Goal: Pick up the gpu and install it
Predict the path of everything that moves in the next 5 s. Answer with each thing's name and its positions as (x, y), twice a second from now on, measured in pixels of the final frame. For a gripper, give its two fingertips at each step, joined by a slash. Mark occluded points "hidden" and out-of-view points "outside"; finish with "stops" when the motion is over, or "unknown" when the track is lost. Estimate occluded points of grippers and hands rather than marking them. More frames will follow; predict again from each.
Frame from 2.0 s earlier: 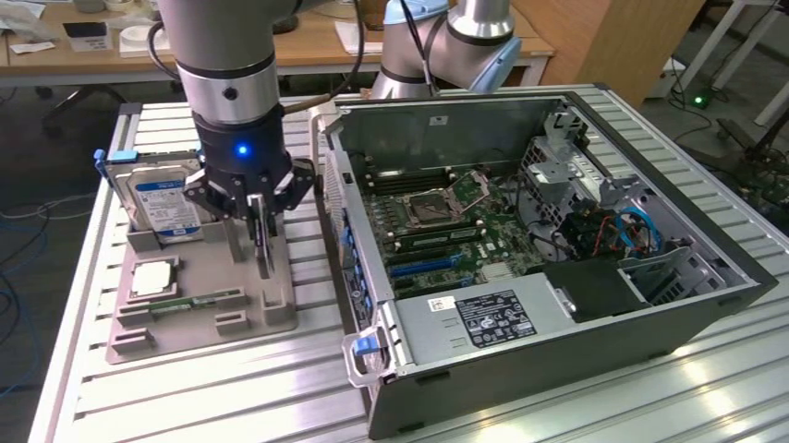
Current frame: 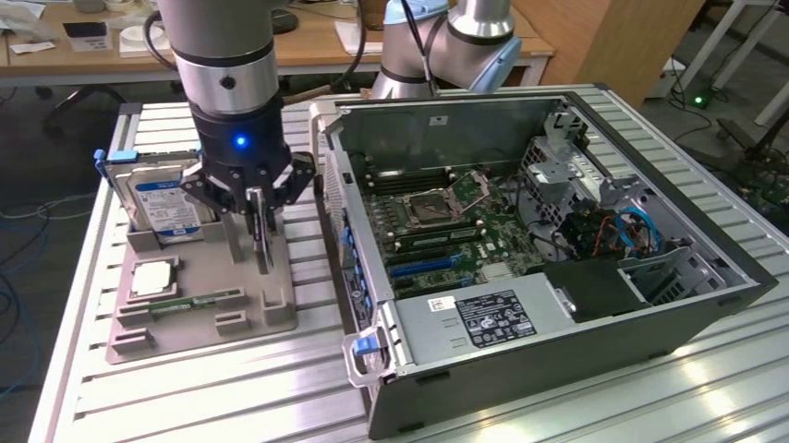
black graphics card: (260, 233) (260, 231) (260, 229) (259, 227) (259, 225) (259, 222) (258, 219) (257, 215) (257, 212) stops
gripper: (270, 227)/(254, 229) (270, 226)/(254, 228) (270, 225)/(254, 227) (270, 223)/(253, 225) (269, 221)/(253, 223) (269, 219)/(253, 221) (268, 216)/(252, 218) (268, 213)/(251, 215) (267, 209)/(250, 211) stops

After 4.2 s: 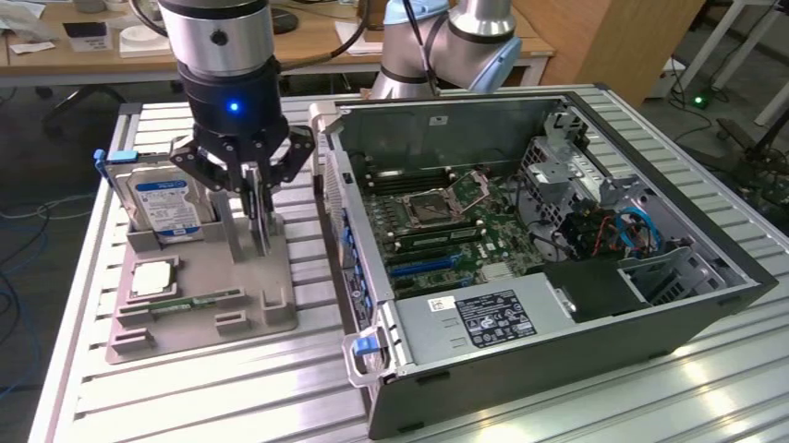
black graphics card: (256, 210) (256, 208) (256, 205) (255, 203) (255, 200) (254, 197) (254, 194) (253, 190) (251, 183) (250, 177) (249, 171)
gripper: (267, 208)/(250, 210) (267, 206)/(250, 208) (266, 204)/(249, 206) (266, 201)/(249, 203) (265, 199)/(248, 201) (265, 197)/(248, 199) (265, 194)/(247, 196) (264, 189)/(246, 191) (263, 184)/(245, 186) (262, 178)/(244, 180) (261, 173)/(243, 175)

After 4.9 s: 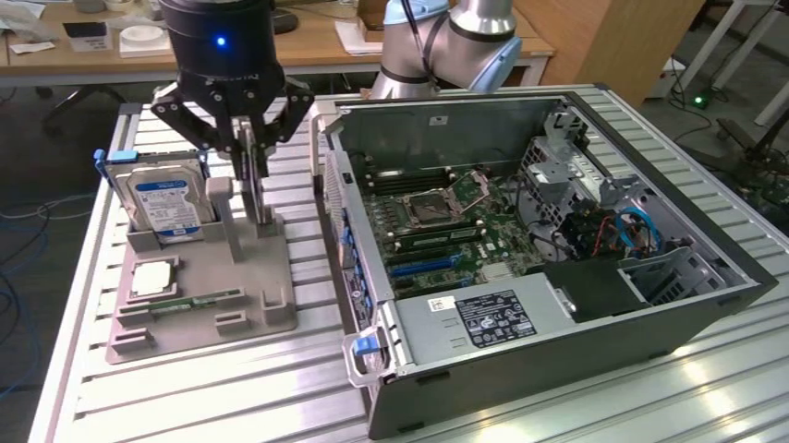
black graphics card: (249, 172) (248, 166) (247, 159) (245, 153) (244, 146) (245, 144) (246, 142) (248, 140) (249, 138) (255, 137) (262, 137)
gripper: (261, 174)/(243, 176) (261, 169)/(242, 170) (260, 164)/(241, 166) (259, 159)/(239, 160) (258, 153)/(238, 155) (257, 149)/(237, 151) (256, 146)/(237, 148) (256, 146)/(237, 148) (261, 146)/(241, 147) (270, 145)/(250, 147) (275, 144)/(256, 146)

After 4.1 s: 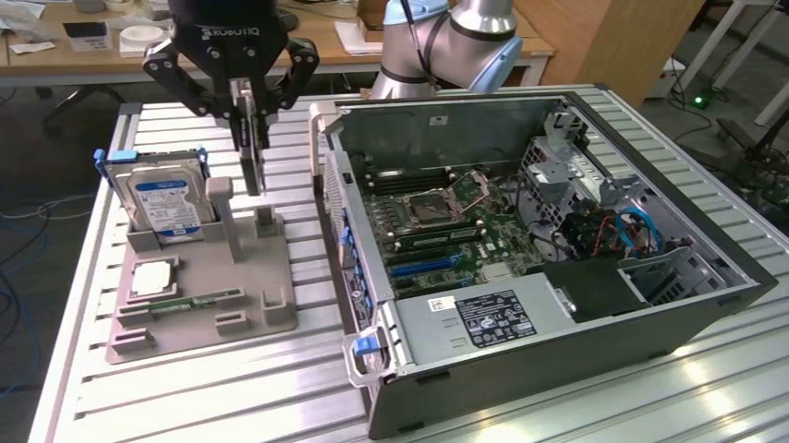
black graphics card: (249, 138) (256, 137) (263, 137) (270, 136) (277, 136) (285, 135) (293, 134) (302, 134) (311, 133) (319, 133) (327, 132)
gripper: (262, 146)/(243, 147) (271, 145)/(251, 146) (276, 144)/(257, 146) (281, 144)/(262, 146) (287, 144)/(268, 145) (295, 143)/(276, 144) (302, 142)/(284, 144) (310, 142)/(291, 143) (317, 141)/(299, 143) (324, 140)/(306, 142) (331, 140)/(313, 141)

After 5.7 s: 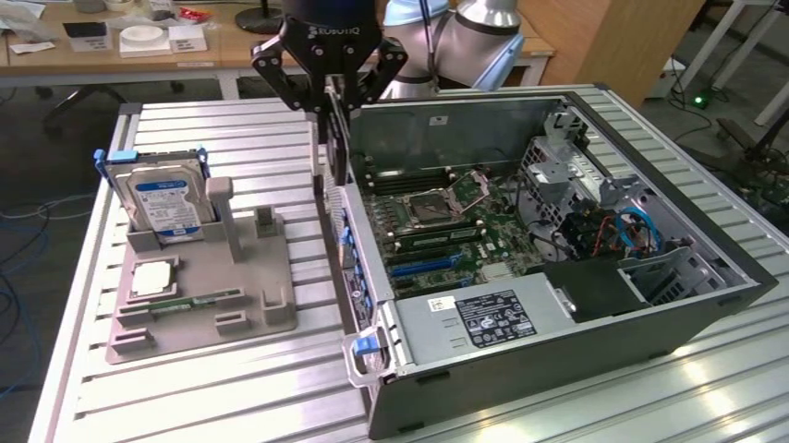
black graphics card: (338, 132) (344, 131) (351, 131) (357, 131) (364, 131) (370, 130) (377, 130) (383, 130) (389, 129) (395, 129) (401, 129)
gripper: (341, 139)/(323, 140) (348, 138)/(330, 140) (353, 138)/(336, 139) (359, 137)/(342, 139) (365, 137)/(348, 138) (371, 136)/(354, 138) (377, 136)/(360, 137) (382, 135)/(366, 137) (388, 135)/(371, 136) (392, 135)/(376, 136) (397, 134)/(381, 136)

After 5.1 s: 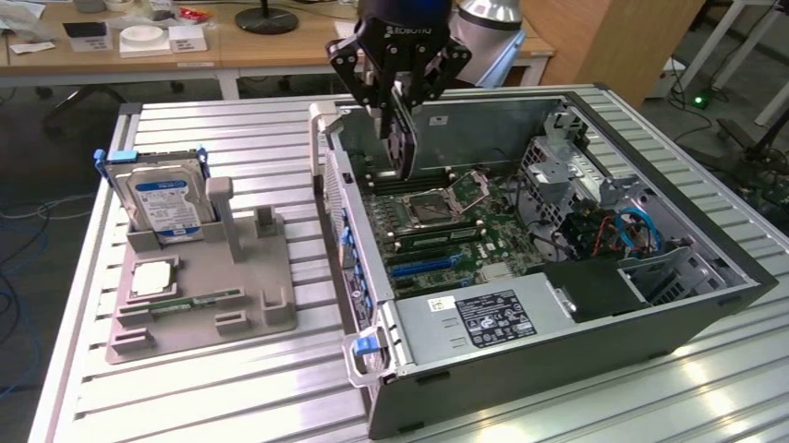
black graphics card: (402, 129) (407, 129) (412, 129) (417, 128) (424, 128) (431, 128) (438, 127) (443, 127) (449, 127) (457, 126) (462, 126)
gripper: (398, 134)/(382, 136) (403, 134)/(387, 135) (408, 133)/(392, 135) (412, 133)/(396, 134) (419, 132)/(403, 134) (426, 132)/(410, 133) (431, 131)/(416, 133) (437, 131)/(422, 132) (443, 131)/(428, 132) (452, 130)/(437, 131) (457, 131)/(442, 132)

